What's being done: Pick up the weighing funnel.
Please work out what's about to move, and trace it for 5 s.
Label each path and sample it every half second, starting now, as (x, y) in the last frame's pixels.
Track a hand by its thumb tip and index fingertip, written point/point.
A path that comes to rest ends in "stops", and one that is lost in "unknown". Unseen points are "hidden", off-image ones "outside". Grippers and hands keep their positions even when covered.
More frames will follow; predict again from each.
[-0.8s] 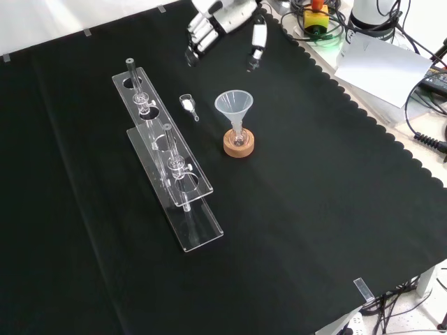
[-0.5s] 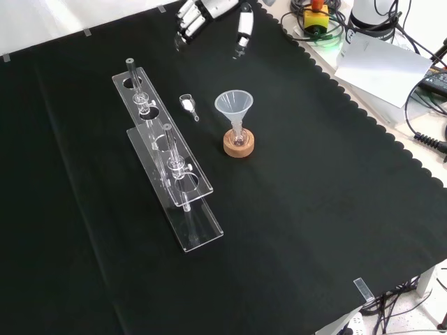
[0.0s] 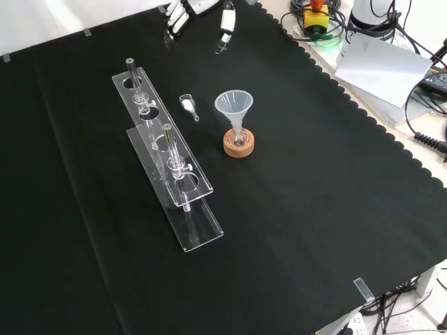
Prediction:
white robot hand: (219, 52)/(169, 46) (211, 64)/(167, 63) (208, 78)/(167, 79) (210, 88)/(171, 91) (210, 94)/(173, 98) (206, 98)/(172, 101) (204, 100)/(172, 103) (203, 102)/(173, 104) (201, 104)/(175, 105) (200, 104)/(178, 105) (200, 100)/(178, 101)

